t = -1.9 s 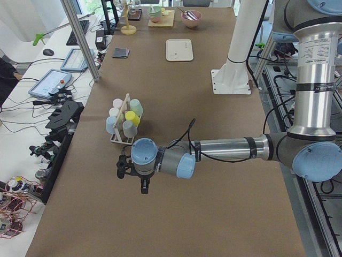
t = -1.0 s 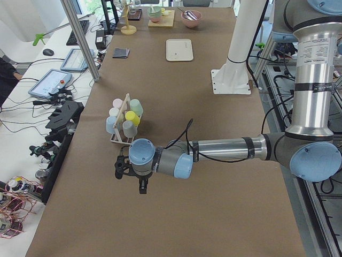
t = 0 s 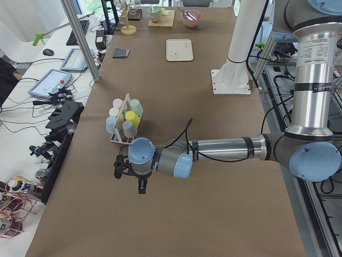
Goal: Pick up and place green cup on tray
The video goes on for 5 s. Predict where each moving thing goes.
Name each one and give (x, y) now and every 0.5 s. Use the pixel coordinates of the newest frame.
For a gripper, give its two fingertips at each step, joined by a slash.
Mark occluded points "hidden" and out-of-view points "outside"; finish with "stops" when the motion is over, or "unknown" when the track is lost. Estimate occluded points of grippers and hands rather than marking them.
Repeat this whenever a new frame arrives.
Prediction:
robot's left gripper: (143, 188)/(145, 168) (143, 189)/(145, 170) (142, 187)/(144, 168) (134, 150)/(135, 132) (142, 112)/(144, 98) (154, 94)/(162, 84) (154, 92)/(167, 92) (148, 89)/(160, 98) (145, 92)/(153, 104) (143, 95)/(149, 106) (142, 98)/(147, 108)
robot's right gripper: (171, 1)/outside (171, 1)/outside (172, 3)/outside (169, 10)/(170, 8) (169, 23)/(170, 20) (174, 31)/(174, 28) (177, 36)/(176, 33) (180, 40)/(179, 37) stops

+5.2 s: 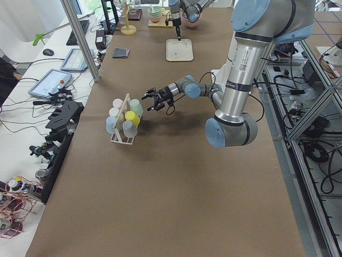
pale green cup: (136, 107) (136, 107) (136, 107) (136, 107) (136, 107) (136, 107) (135, 107) (134, 106) (134, 103) (135, 98) (135, 94)
cream rectangular tray: (179, 50) (179, 50) (179, 50) (180, 51) (175, 53) (171, 55) (168, 63) (165, 72) (165, 77) (168, 79) (170, 82)
robot's left gripper: (142, 100)/(147, 110) (140, 101)/(145, 111) (139, 103)/(143, 113) (135, 105)/(140, 115) (133, 104)/(138, 114) (133, 103)/(137, 113) (132, 104)/(135, 111) (131, 103)/(134, 111) (131, 101)/(134, 109) (131, 97)/(134, 105) (132, 91)/(135, 98)
robot's right gripper: (180, 41)/(180, 39) (180, 41)/(180, 39) (180, 41)/(180, 40) (179, 41)/(179, 41) (179, 41)/(179, 41) (174, 44)/(174, 44) (168, 51)/(168, 51) (169, 60)/(169, 60) (169, 65)/(169, 65) (172, 68)/(172, 68) (173, 68)/(173, 68)

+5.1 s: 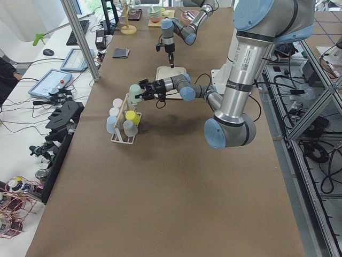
pale green cup: (135, 93) (134, 84) (133, 75) (138, 72) (149, 70) (159, 68) (164, 72) (168, 76) (169, 78) stops
robot's left gripper: (132, 89)/(135, 97) (132, 77)/(133, 86) (128, 67)/(129, 78) (134, 69)/(140, 78) (143, 70)/(151, 74) (155, 70)/(164, 70) (162, 73)/(170, 70) (164, 76)/(172, 72) stops
robot's right gripper: (173, 68)/(173, 68) (173, 69)/(173, 68) (172, 69)/(173, 67) (168, 65)/(168, 61) (157, 51)/(158, 47) (152, 37)/(153, 32) (154, 22)/(154, 16) (167, 9)/(167, 3) (177, 5)/outside stops

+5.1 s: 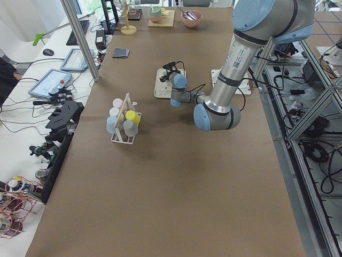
robot's left gripper: (163, 77)/(173, 73) (163, 77)/(173, 73) (162, 74)/(173, 69) (160, 63)/(171, 59) (158, 51)/(169, 46) (137, 56)/(147, 52) (118, 79)/(128, 72) (117, 121)/(123, 108) (122, 155)/(127, 139) (137, 190)/(140, 171) (142, 199)/(143, 178)

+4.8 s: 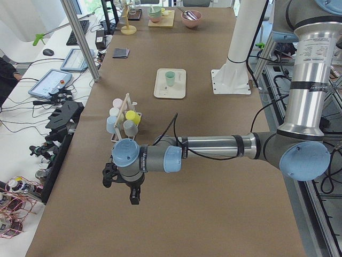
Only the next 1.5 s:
robot's left gripper: (138, 199)/(140, 178) (146, 194)/(146, 174) (147, 192)/(146, 172) (146, 191)/(145, 171)

